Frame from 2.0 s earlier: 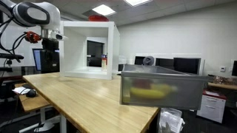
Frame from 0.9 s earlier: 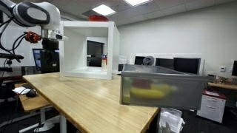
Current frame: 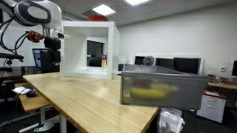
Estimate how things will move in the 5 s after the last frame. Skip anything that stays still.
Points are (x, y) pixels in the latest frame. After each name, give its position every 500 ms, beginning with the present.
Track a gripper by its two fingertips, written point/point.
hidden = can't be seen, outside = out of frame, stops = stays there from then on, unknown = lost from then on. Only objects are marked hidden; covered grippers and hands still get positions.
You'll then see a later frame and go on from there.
gripper: (56, 70)/(51, 67) (65, 66)/(61, 63) (74, 63)/(71, 60) (84, 62)/(82, 59) (94, 61)/(95, 58) (104, 60)/(106, 58) (112, 61)/(116, 59) (121, 61)/(124, 59) (126, 62)/(128, 60) (126, 61)/(129, 59) (125, 63)/(128, 61)

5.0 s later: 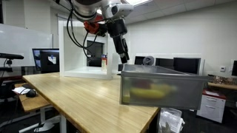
gripper: (125, 63)/(128, 61) (128, 65)/(131, 61) (134, 67)/(136, 63) (136, 69)/(138, 65) (135, 74)/(137, 69) (131, 75)/(133, 71) (130, 78)/(132, 74) (131, 80)/(133, 76) (133, 83)/(135, 78) (136, 82)/(138, 77) (138, 82)/(140, 78)

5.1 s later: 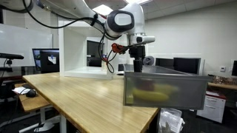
gripper: (139, 82)/(140, 78) (140, 83)/(141, 79) (140, 83)/(141, 79) (139, 83)/(140, 79) (137, 80)/(138, 78) (136, 76)/(136, 76) (136, 75)/(136, 74) (133, 76)/(133, 74) (135, 73)/(132, 70) (135, 73)/(131, 70) (135, 72)/(130, 70)

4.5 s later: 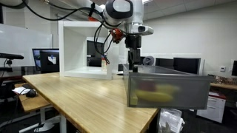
gripper: (135, 73)/(131, 70) (135, 72)/(130, 70) (140, 71)/(133, 69) (144, 71)/(135, 69) (141, 70)/(132, 69) (139, 70)/(130, 68) (139, 71)/(130, 69) (139, 72)/(130, 71) (140, 72)/(129, 71) (142, 75)/(130, 73) (149, 75)/(135, 74)

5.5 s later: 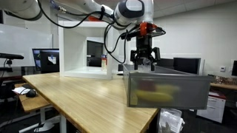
gripper: (152, 71)/(137, 70) (147, 71)/(134, 71) (141, 74)/(130, 72) (139, 75)/(129, 74) (140, 75)/(130, 74) (142, 75)/(132, 74) (140, 76)/(134, 75) (140, 76)/(133, 75) (141, 77)/(134, 76) (140, 77)/(134, 77) (138, 77)/(136, 77)

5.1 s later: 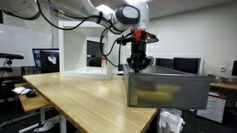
gripper: (139, 78)/(136, 77) (139, 78)/(135, 77) (138, 78)/(137, 78) (138, 78)/(137, 78) (138, 77)/(137, 77) (134, 71)/(133, 71) (132, 64)/(131, 64) (134, 66)/(131, 65) (141, 71)/(132, 68) (149, 73)/(134, 69) (153, 74)/(136, 71)

